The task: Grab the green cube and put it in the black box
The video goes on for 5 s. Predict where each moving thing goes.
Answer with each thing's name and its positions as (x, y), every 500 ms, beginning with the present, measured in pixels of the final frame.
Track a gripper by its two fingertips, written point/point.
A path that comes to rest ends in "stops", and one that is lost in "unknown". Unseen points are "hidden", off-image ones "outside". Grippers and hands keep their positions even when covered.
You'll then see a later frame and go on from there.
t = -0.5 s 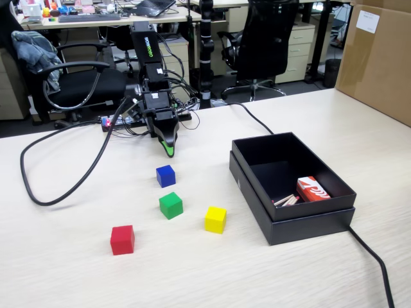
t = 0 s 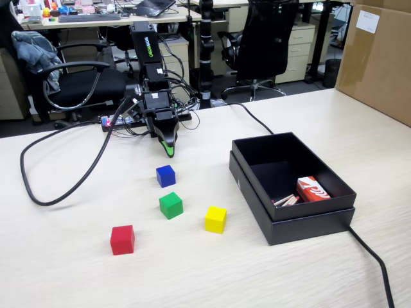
green cube: (171, 205) (171, 205) (171, 205) (171, 205) (171, 205) (171, 205) (171, 205) (171, 205) (171, 205) (171, 206) (176, 182)
black robot gripper: (171, 157)/(171, 146) (171, 157)/(171, 146) (171, 157)/(171, 146) (170, 157)/(171, 147) (169, 157)/(172, 148) (168, 157)/(172, 149) (168, 142)/(172, 141) (169, 147)/(178, 148) (165, 184)/(178, 194) (166, 204)/(175, 216) (174, 184)/(180, 195)

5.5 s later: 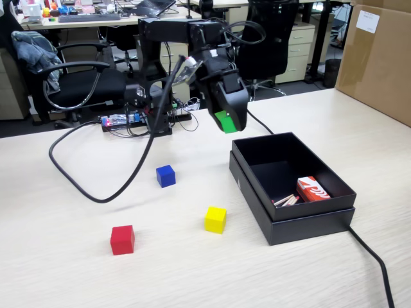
green cube: (229, 121) (263, 153) (261, 169) stops
black robot gripper: (224, 130)/(241, 130) (260, 158)/(274, 158) (258, 175)/(271, 176) (252, 165)/(280, 161) (227, 125)/(249, 108) (177, 136)/(187, 124) (167, 153)/(171, 150) (165, 157)/(167, 148) stops

